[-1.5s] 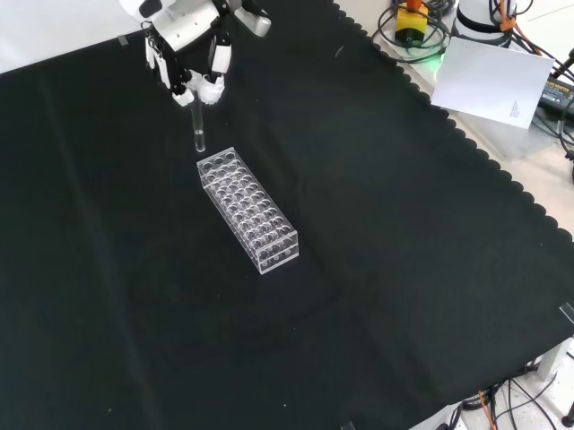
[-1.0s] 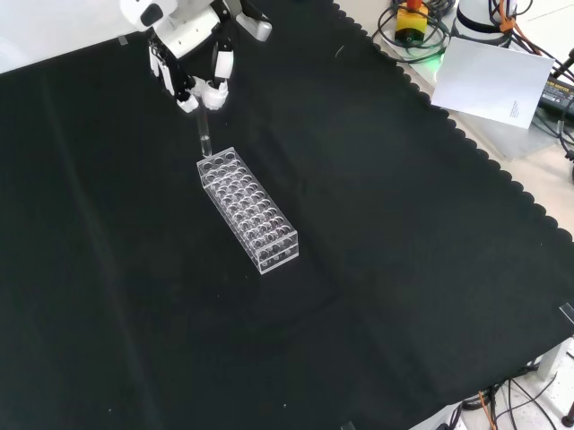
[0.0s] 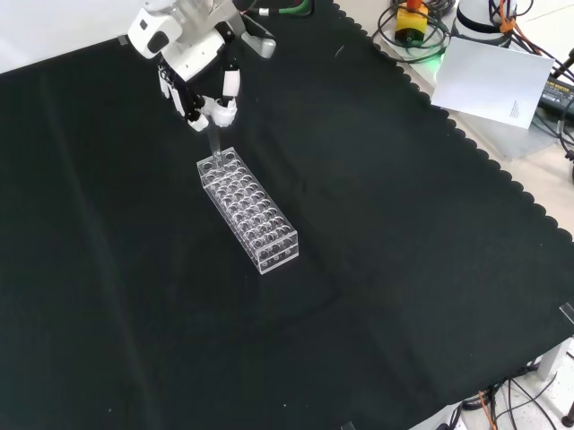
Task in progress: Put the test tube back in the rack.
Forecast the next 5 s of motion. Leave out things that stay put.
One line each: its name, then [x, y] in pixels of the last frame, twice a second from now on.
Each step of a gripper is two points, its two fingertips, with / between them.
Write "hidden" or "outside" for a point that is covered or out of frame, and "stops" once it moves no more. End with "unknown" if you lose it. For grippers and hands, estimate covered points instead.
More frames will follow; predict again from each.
clear glass test tube: [214, 142] [214, 147] [213, 151] [214, 155] stops
white and black robot gripper: [202, 126]/[222, 121] [201, 132]/[220, 126] [200, 137]/[219, 131] [200, 140]/[219, 135] stops

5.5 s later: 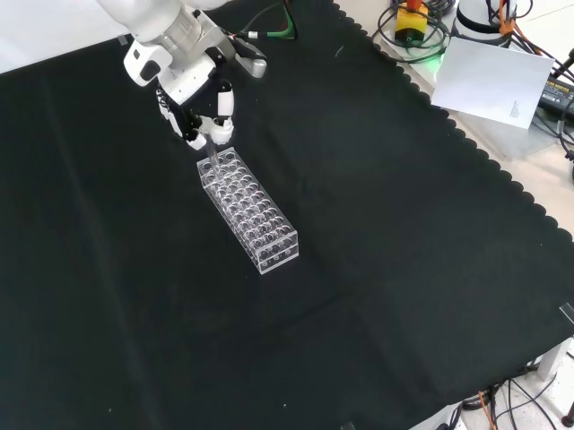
clear glass test tube: [213, 158] [214, 160] [215, 163] [216, 165] [217, 167] [219, 170] [222, 172] [225, 173] stops
white and black robot gripper: [201, 145]/[220, 140] [202, 148]/[221, 142] [204, 151]/[223, 146] [207, 155]/[225, 148] [208, 159]/[226, 151] [210, 164]/[228, 156] [213, 169]/[231, 161] [217, 174]/[234, 167] [222, 182]/[239, 174] [210, 183]/[245, 169] [195, 157]/[242, 145]

